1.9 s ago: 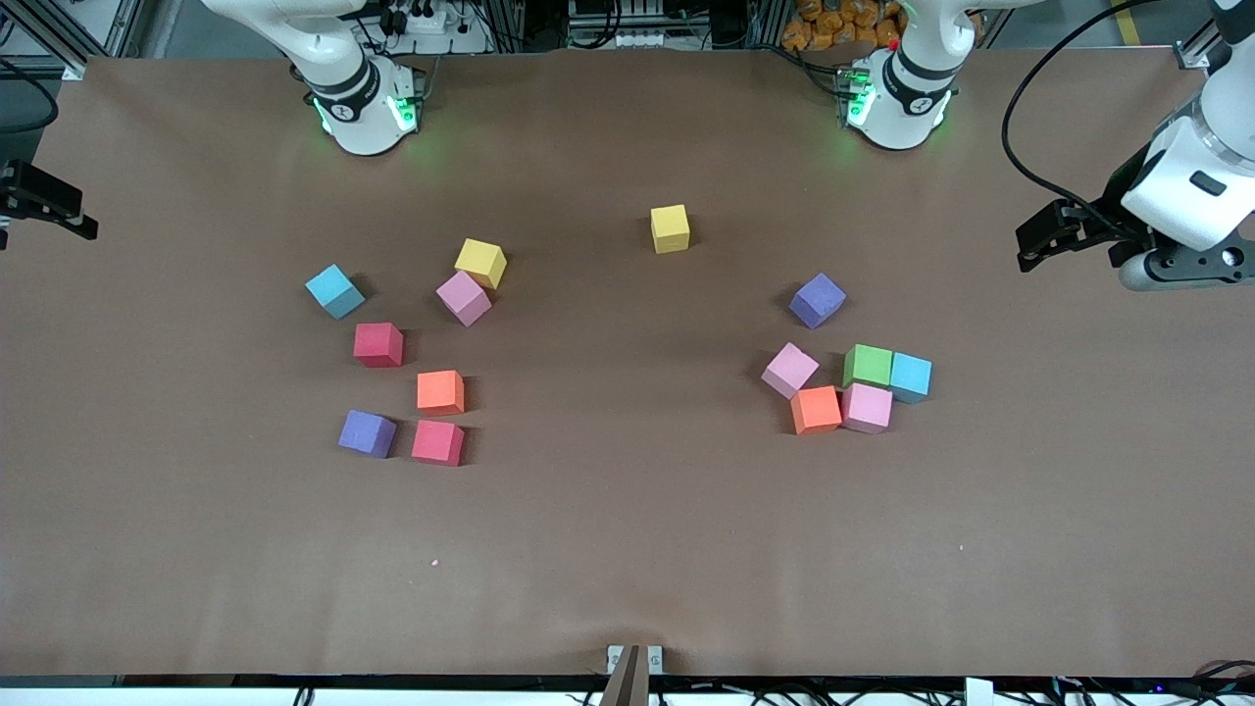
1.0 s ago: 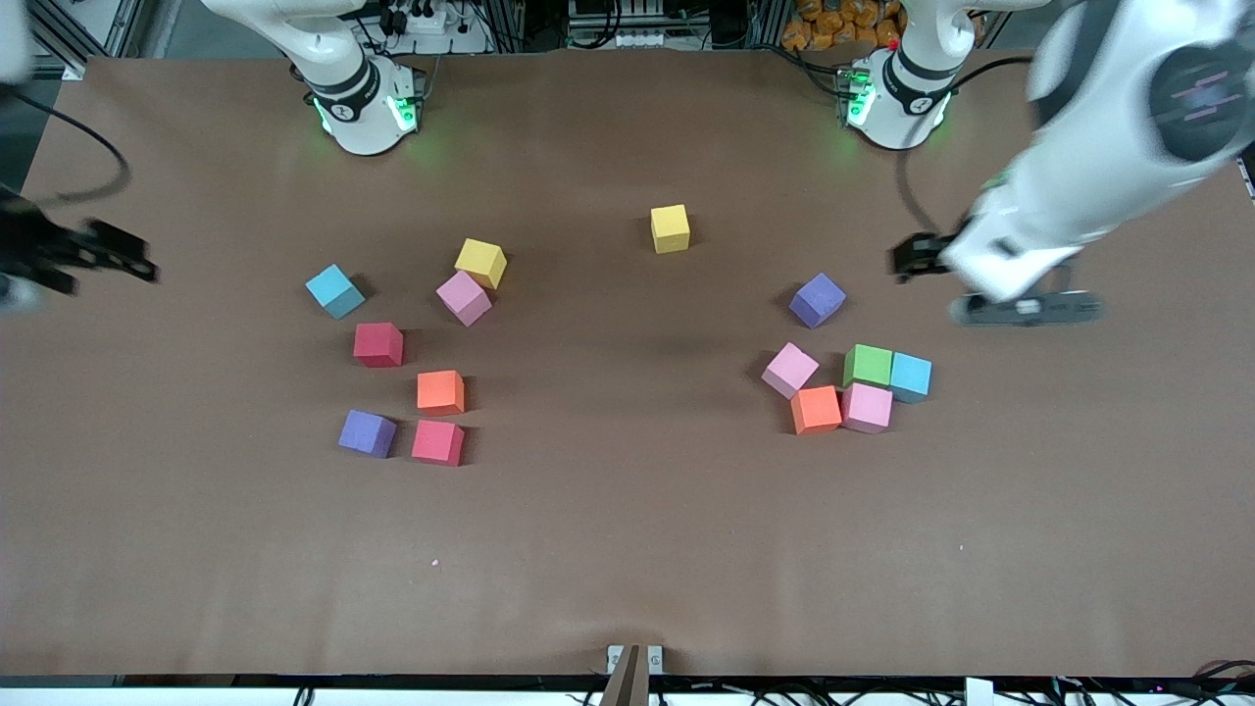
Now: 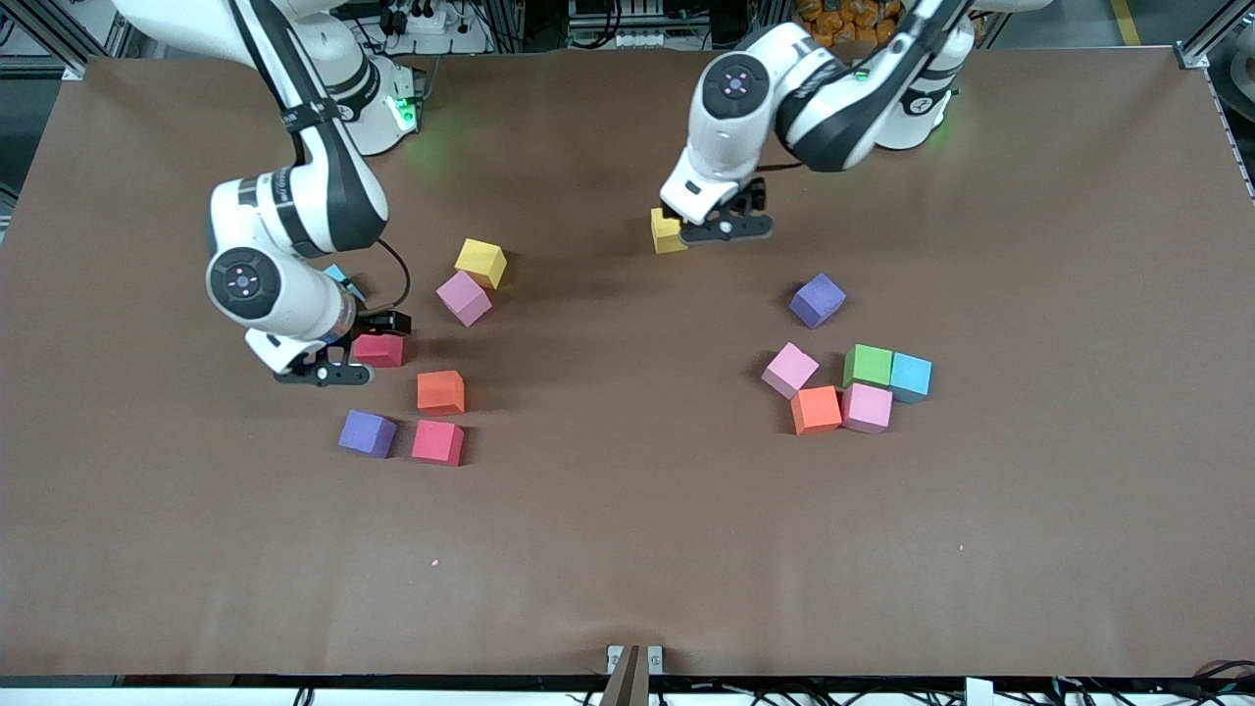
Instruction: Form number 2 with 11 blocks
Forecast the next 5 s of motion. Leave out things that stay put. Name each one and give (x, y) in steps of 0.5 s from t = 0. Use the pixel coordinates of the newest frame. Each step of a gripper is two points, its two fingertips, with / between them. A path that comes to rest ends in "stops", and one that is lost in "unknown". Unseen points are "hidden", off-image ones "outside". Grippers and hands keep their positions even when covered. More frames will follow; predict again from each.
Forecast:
yellow block: (669, 227) (669, 227) (669, 227) (669, 230) (660, 231) (641, 227) hidden hidden (630, 224) stops
pink block: (463, 298) (463, 298) (463, 298) (462, 298) (461, 299) (461, 300) (459, 302) (467, 304) (505, 289) (548, 258) (572, 237)
robot's left gripper: (681, 223)/(735, 217) (646, 206)/(694, 198) (645, 220)/(691, 210) (647, 228)/(688, 218) (647, 229)/(675, 225) (626, 221)/(653, 219) (614, 218)/(645, 217) (611, 234)/(660, 226) (657, 303)/(706, 284) (760, 375)/(801, 342) (782, 386)/(819, 350)
robot's right gripper: (342, 328)/(398, 330) (405, 285)/(449, 310) (440, 286)/(472, 318) (452, 275)/(485, 306) (446, 269)/(480, 301) (439, 274)/(473, 306) (442, 285)/(470, 312) (452, 297)/(472, 317) (494, 281)/(509, 306) (555, 247)/(562, 275) (570, 222)/(573, 250)

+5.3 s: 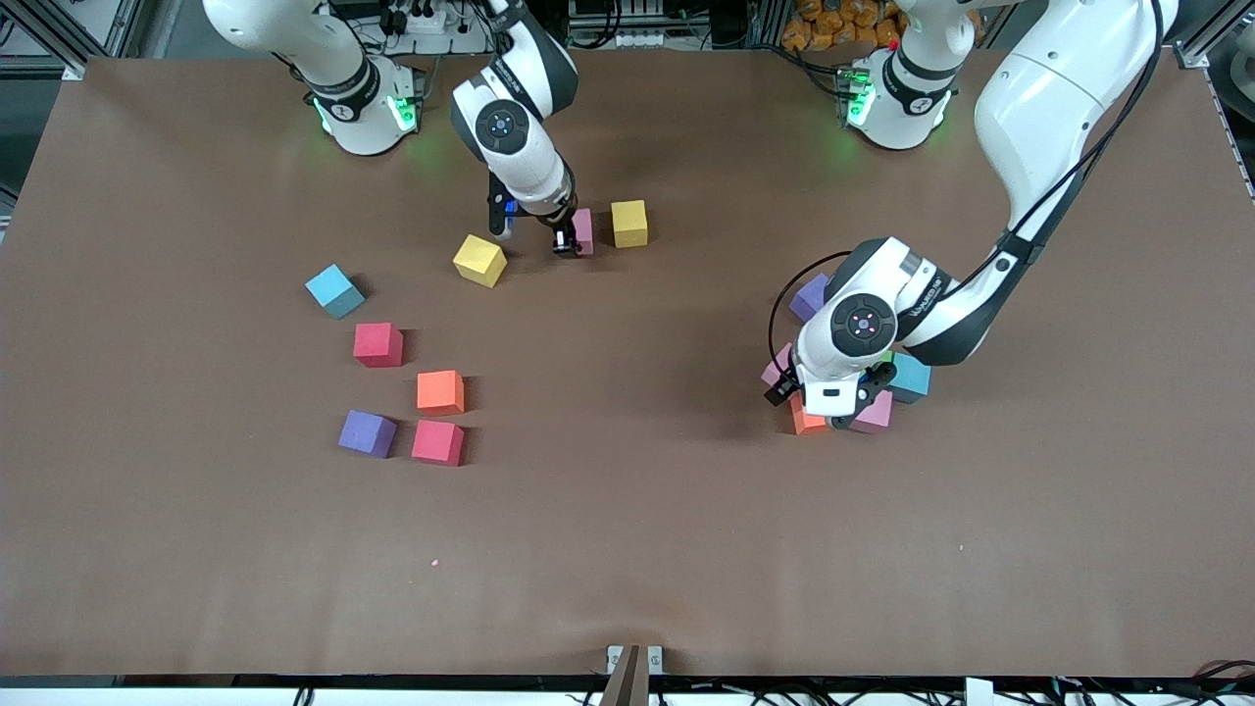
pink block: (788, 369) (787, 368) (752, 348) (716, 323) (691, 284) (675, 258) (674, 243) (674, 236) (673, 230) (669, 226) (665, 223)
robot's left gripper: (779, 392)/(814, 354) (776, 388)/(805, 357) (767, 382)/(788, 359) (713, 344)/(727, 317) (693, 301)/(697, 272) (674, 275)/(675, 247) (674, 261)/(675, 233) (675, 252)/(676, 224) (673, 247)/(674, 219) stops
robot's right gripper: (575, 221)/(576, 249) (584, 220)/(586, 246) (588, 219)/(590, 245) (592, 216)/(594, 242) (595, 212)/(597, 240) (594, 197)/(596, 240) (545, 204)/(555, 251) (477, 221)/(513, 256) (461, 223)/(506, 245) (457, 237)/(501, 254) (456, 249)/(500, 263)

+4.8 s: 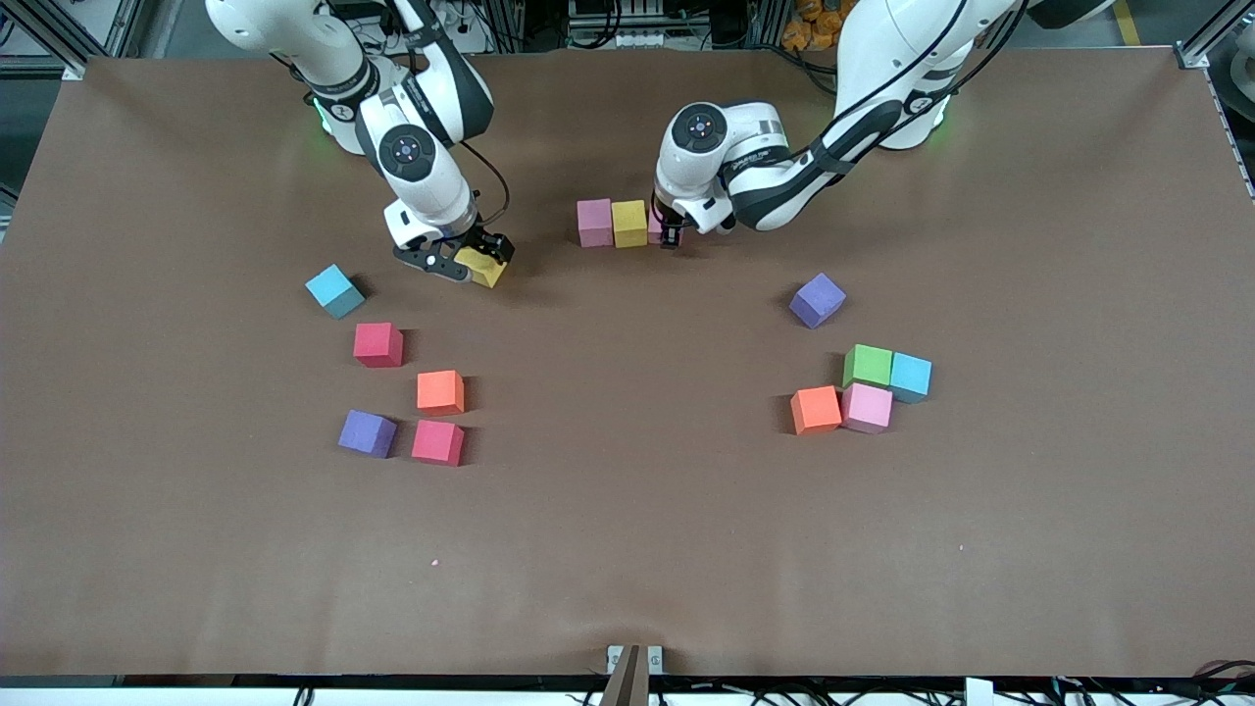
pink block: (667, 224) (662, 222) (661, 222) (661, 232) (661, 248) hidden (663, 235) (663, 235) (663, 235) hidden hidden
yellow block: (480, 261) (479, 262) (477, 264) (487, 267) (511, 269) (518, 271) (545, 272) (601, 276) (647, 278) (662, 268) (663, 262)
robot's left gripper: (666, 241)/(667, 213) (663, 240)/(664, 213) (660, 243)/(663, 205) (661, 264)/(662, 219) (656, 283)/(655, 236) (653, 285)/(651, 238) (669, 305)/(667, 255) (722, 357)/(734, 305) (779, 394)/(813, 352) (836, 402)/(890, 387) (841, 395)/(896, 391)
robot's right gripper: (456, 244)/(500, 260) (457, 252)/(501, 265) (462, 260)/(494, 271) (476, 263)/(506, 273) (498, 264)/(529, 272) (504, 266)/(535, 275) (524, 267)/(556, 275) (583, 271)/(615, 279) (635, 277)/(667, 284) (651, 264)/(682, 268) (647, 264)/(678, 267)

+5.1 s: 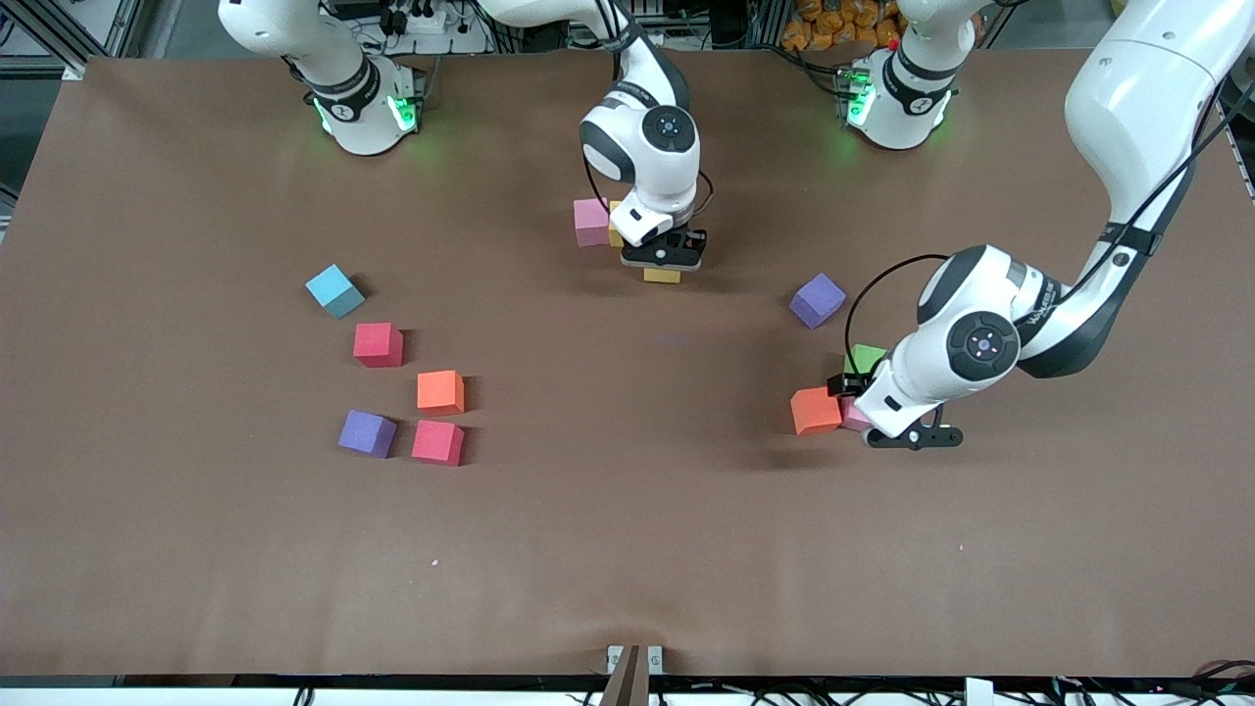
pink block: (867, 408) (867, 408) (867, 408) (867, 409) (867, 412) hidden hidden hidden hidden hidden (678, 298)
robot's left gripper: (842, 394)/(897, 393) (851, 396)/(906, 400) (843, 400)/(896, 406) (844, 405)/(894, 412) (853, 412)/(888, 416) (837, 395)/(874, 397) (767, 352)/(805, 353) (696, 319)/(731, 318) (662, 317)/(695, 313) (655, 311)/(687, 308) (647, 300)/(678, 297)
robot's right gripper: (648, 262)/(678, 265) (647, 258)/(678, 260) (644, 256)/(679, 258) (639, 254)/(686, 258) (615, 257)/(666, 265) (518, 317)/(573, 328) (434, 353)/(491, 357) (400, 369)/(456, 367) (380, 385)/(435, 379) (408, 386)/(462, 379) (402, 393)/(455, 384)

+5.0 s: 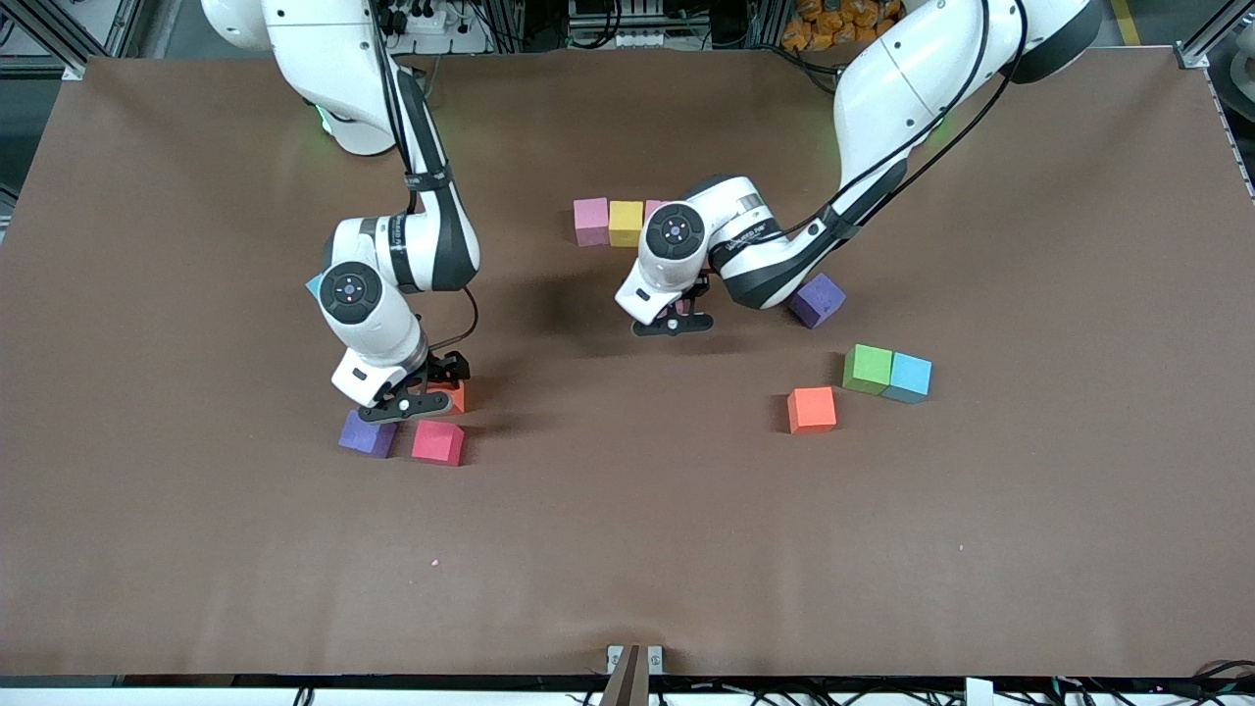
orange block: (441, 392) (441, 392) (441, 392) (439, 392) (438, 393) (437, 394) (409, 388) (373, 378) (387, 377) hidden (569, 311)
robot's left gripper: (647, 300)/(678, 297) (646, 300)/(678, 296) (646, 296)/(678, 293) (646, 291)/(677, 288) (646, 289)/(677, 286) (644, 284)/(676, 281) (644, 284)/(676, 280) (644, 282)/(691, 276) (640, 301)/(690, 290) (672, 348)/(723, 330) (742, 394)/(796, 383)
robot's right gripper: (402, 393)/(455, 384) (414, 397)/(466, 388) (409, 396)/(461, 387) (422, 398)/(455, 392) (427, 399)/(459, 392) (422, 396)/(453, 382) (374, 393)/(403, 374) (350, 383)/(376, 360) (369, 385)/(393, 360) (456, 374)/(471, 343) (569, 314)/(570, 283)

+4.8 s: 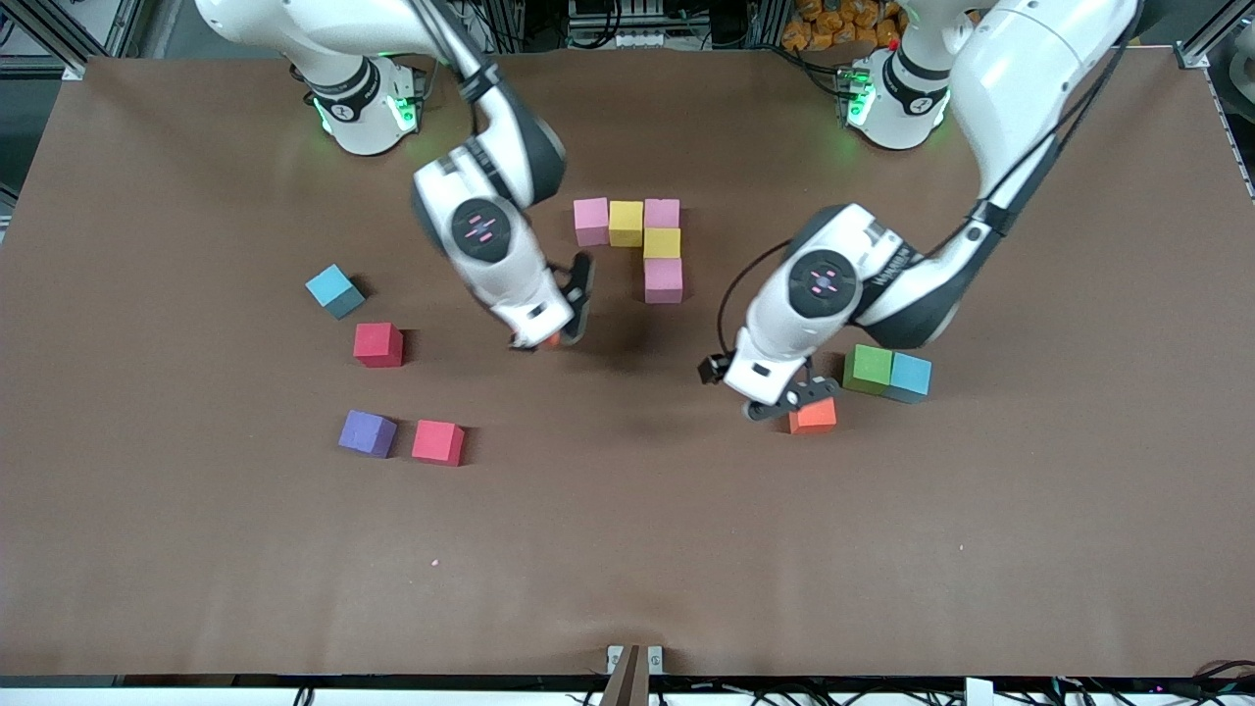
orange block: (547, 326) (602, 288) (614, 290) (623, 283) stops
robot's left gripper: (715, 379)/(768, 363) (779, 414)/(836, 411) (781, 417)/(835, 416) (787, 418)/(840, 416) (786, 419)/(835, 412) (784, 420)/(822, 405) (778, 417)/(812, 397) (789, 403)/(824, 379) (780, 395)/(814, 368) (780, 401)/(819, 373) (776, 419)/(818, 391)
robot's right gripper: (534, 338)/(540, 306) (605, 298)/(602, 268) (615, 303)/(611, 275) (624, 295)/(619, 268) (625, 296)/(620, 269) (625, 297)/(621, 270) (625, 299)/(621, 268) (623, 305)/(618, 261) (611, 300)/(610, 253) (523, 370)/(545, 321) (400, 409)/(444, 374)

